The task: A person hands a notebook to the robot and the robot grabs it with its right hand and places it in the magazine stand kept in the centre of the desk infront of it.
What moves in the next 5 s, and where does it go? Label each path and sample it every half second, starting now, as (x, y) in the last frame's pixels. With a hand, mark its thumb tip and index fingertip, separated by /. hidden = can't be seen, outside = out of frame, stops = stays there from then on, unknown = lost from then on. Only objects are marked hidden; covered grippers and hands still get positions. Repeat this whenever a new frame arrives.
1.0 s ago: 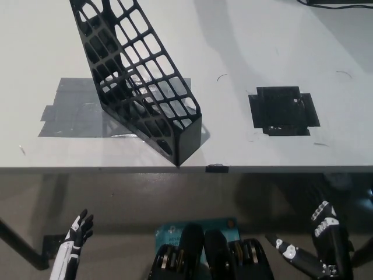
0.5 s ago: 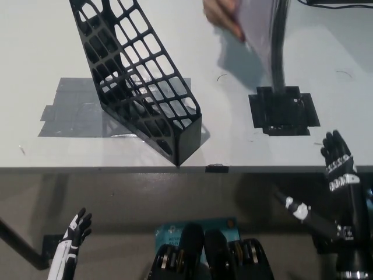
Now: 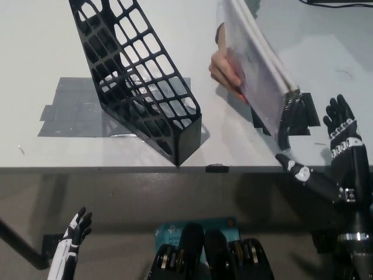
purple spiral notebook: (260, 67) (286, 60) (272, 58) (269, 60) (266, 57) (256, 61) (247, 71) (273, 33) (293, 10) (267, 10) (221, 17)
left robot hand: (91, 230)/(85, 208) (91, 224)/(85, 202) (91, 219)/(85, 197) (91, 216)/(85, 194) (91, 211)/(85, 189) (91, 210)/(85, 187) (91, 204)/(85, 183) (91, 201)/(85, 180) (92, 201)/(84, 179) stops
right robot hand: (277, 156)/(340, 95) (262, 124)/(326, 73) (251, 101)/(312, 45) (251, 79)/(315, 15) (249, 70)/(314, 6) (242, 71)/(286, 43) (240, 74)/(278, 56) (276, 34)/(303, 20) (318, 0)/(339, 0) (290, 0)/(312, 0) (235, 0)/(261, 0)
human hand: (248, 67)/(241, 85) (259, 58)/(254, 81) (244, 52)/(237, 74) (246, 52)/(240, 73) (245, 50)/(239, 69) (230, 53)/(234, 77) (216, 74)/(216, 98) outside outside outside outside

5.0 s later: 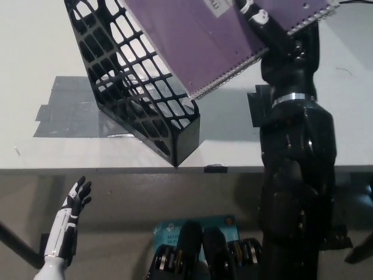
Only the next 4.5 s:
purple spiral notebook: (221, 17) (207, 23) (195, 20) (180, 26) (163, 45) (144, 65) (130, 77) stops
left robot hand: (91, 199)/(84, 177) (90, 199)/(83, 177) (90, 198)/(84, 176) (90, 196)/(84, 174) (91, 194)/(85, 171) (94, 190)/(87, 168) (95, 187)/(88, 164) (100, 193)/(92, 169) (112, 214)/(103, 188) (118, 228)/(111, 201)
right robot hand: (235, 0)/(261, 0) (214, 0)/(240, 0) (201, 0)/(228, 0) (184, 7)/(211, 3) (163, 28)/(193, 17) (142, 40)/(179, 19) (134, 22)/(188, 0) (199, 8)/(270, 0) (277, 83)/(348, 39) (281, 180)/(337, 97)

